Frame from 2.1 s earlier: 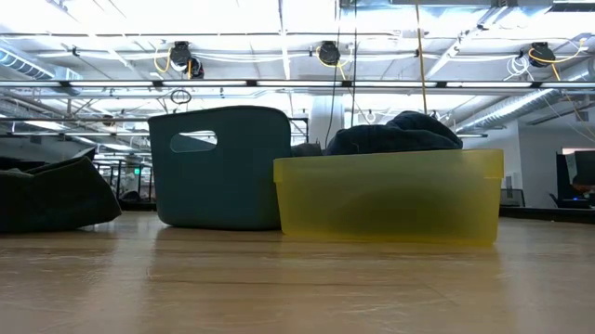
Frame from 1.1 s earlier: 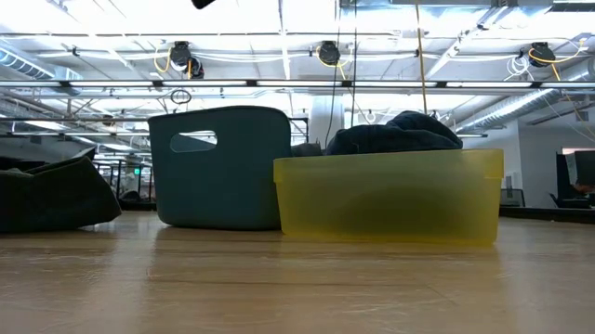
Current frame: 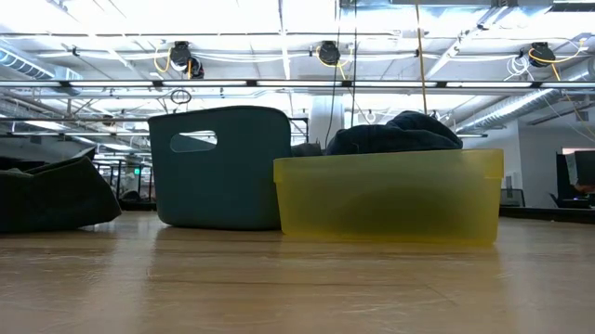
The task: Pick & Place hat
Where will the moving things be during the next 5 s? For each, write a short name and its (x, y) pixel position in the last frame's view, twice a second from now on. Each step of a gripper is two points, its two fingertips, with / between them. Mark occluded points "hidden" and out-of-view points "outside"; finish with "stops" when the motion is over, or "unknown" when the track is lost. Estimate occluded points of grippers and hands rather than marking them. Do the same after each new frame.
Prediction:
dark green baseball cap: hidden (238, 0) (237, 15) (235, 30) (236, 55) (246, 90) (256, 118) (258, 137) (258, 149) (258, 160) (257, 166)
robot's left gripper: outside outside outside outside outside (228, 37)/(226, 35) (252, 85)/(250, 83) (262, 96)/(262, 95) (268, 100)/(267, 98) (274, 147)/(274, 146) (277, 172)/(276, 172)
robot's right gripper: outside outside outside/(295, 23) outside outside outside outside outside outside outside outside

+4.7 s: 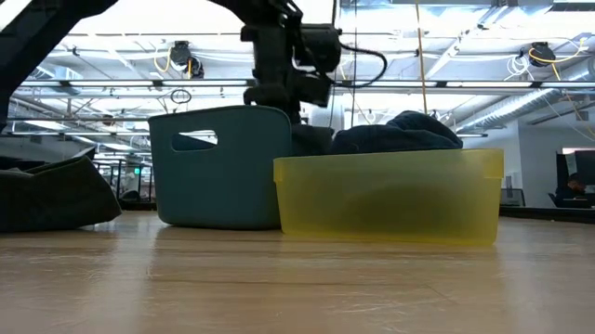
robot's left gripper: (278, 161)/(277, 161) (277, 170)/(275, 169) (277, 171)/(273, 169) (271, 160)/(265, 156) (276, 97)/(279, 87) (254, 40)/(259, 21) (201, 28)/(205, 4) outside outside outside outside

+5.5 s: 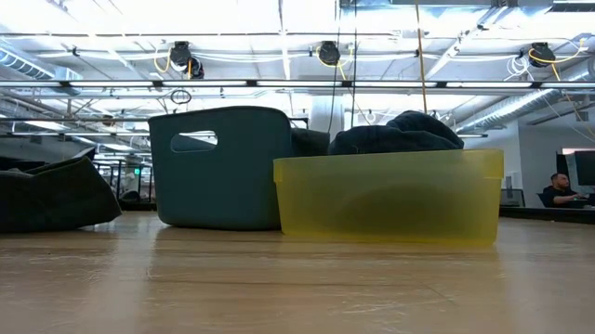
robot's right gripper: outside outside outside (448, 7)/(435, 39) (460, 44)/(445, 72) (465, 56)/(449, 78) (460, 71)/(446, 89) (464, 108)/(447, 117) stops

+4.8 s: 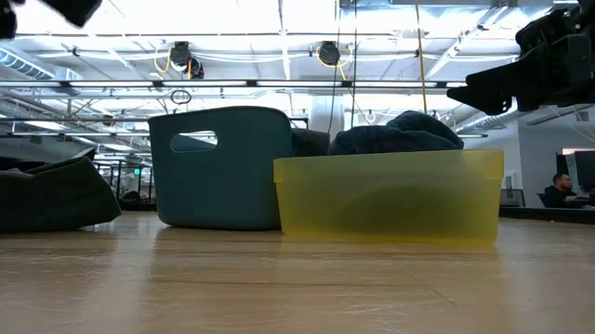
dark green baseball cap: (48, 197) (48, 197) (48, 197) (48, 198) (47, 194) (62, 156) (142, 87) (318, 36) (423, 5) hidden hidden
robot's right gripper: (464, 108)/(447, 117) (464, 108)/(447, 117) (464, 108)/(447, 117) (464, 108)/(447, 117) (464, 108)/(447, 117) (464, 108)/(447, 117) (464, 108)/(447, 117) (462, 100)/(446, 108) (471, 23)/(453, 52) outside/(478, 6) outside

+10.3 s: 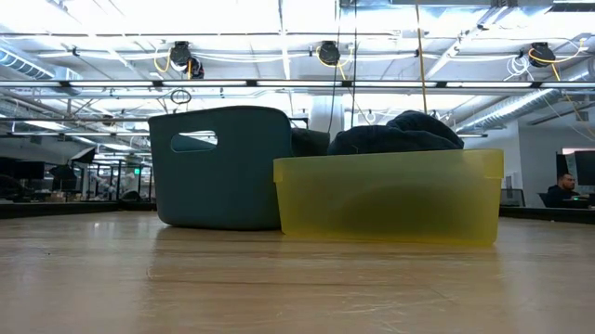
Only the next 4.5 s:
dark green baseball cap: hidden hidden hidden (269, 0) (231, 14) (237, 39) (244, 57) (252, 80) (255, 116) (254, 144)
robot's left gripper: outside outside outside outside outside outside outside (223, 24)/(223, 24) (255, 86)/(255, 86) (273, 129)/(273, 129)

